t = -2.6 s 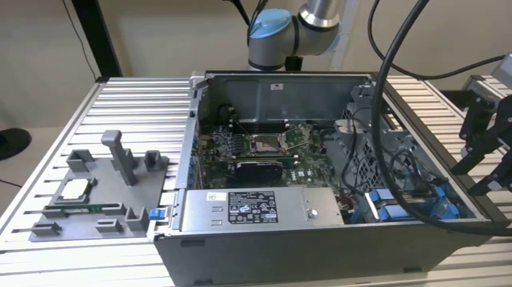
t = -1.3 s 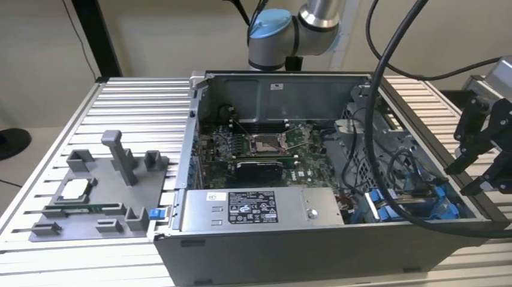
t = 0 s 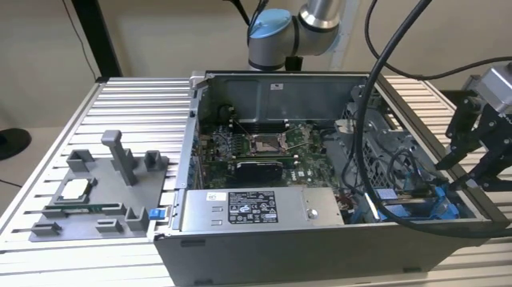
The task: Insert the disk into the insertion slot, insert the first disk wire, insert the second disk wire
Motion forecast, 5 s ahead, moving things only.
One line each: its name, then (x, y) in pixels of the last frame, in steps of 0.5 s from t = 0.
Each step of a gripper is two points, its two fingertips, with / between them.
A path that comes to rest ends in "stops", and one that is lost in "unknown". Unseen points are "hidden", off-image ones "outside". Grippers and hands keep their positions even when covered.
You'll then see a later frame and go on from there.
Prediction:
gripper: (439, 145)/(473, 197) (436, 144)/(469, 196) (436, 140)/(465, 193) (438, 143)/(468, 196) (438, 145)/(466, 198) (442, 173)/(442, 173) stops

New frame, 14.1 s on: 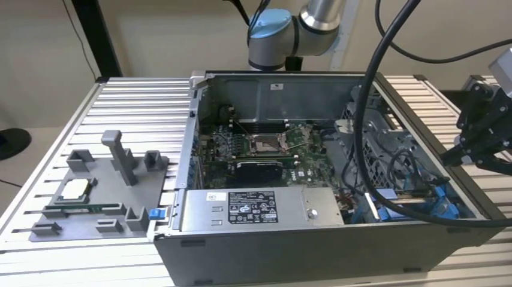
gripper: (449, 157)/(449, 157) (449, 157)/(449, 157) (450, 158)/(450, 158) (451, 158)/(451, 158) (450, 159)/(450, 159) (452, 164)/(452, 164) (451, 139)/(481, 194) (449, 143)/(478, 198) (445, 146)/(474, 201) (442, 149)/(469, 204) (444, 180)/(444, 180)

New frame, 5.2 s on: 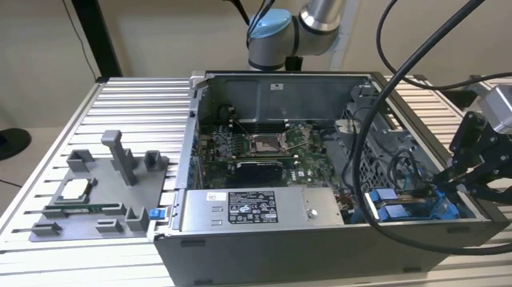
black disk wire with connector: (414, 166) (414, 164) (413, 162) (413, 160) (412, 157) (411, 155) (408, 153) (406, 154) (404, 155) (402, 157) (401, 159)
gripper: (444, 180)/(444, 180) (443, 177)/(443, 177) (444, 169)/(444, 169) (445, 161)/(445, 161) (443, 157)/(443, 157) (439, 154)/(439, 154) (433, 153)/(433, 153) (424, 153)/(424, 153) (420, 158)/(420, 158) (421, 164)/(421, 164) (421, 170)/(421, 170)

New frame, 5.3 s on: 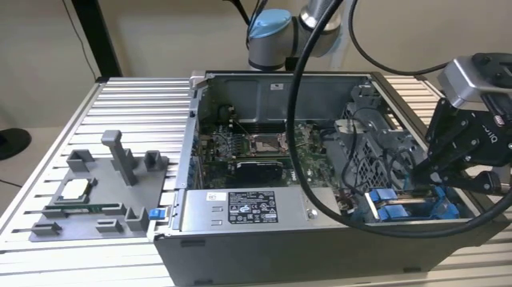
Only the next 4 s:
gripper: (421, 173)/(421, 173) (420, 176)/(420, 176) (420, 177)/(420, 177) (418, 180)/(418, 180) stops

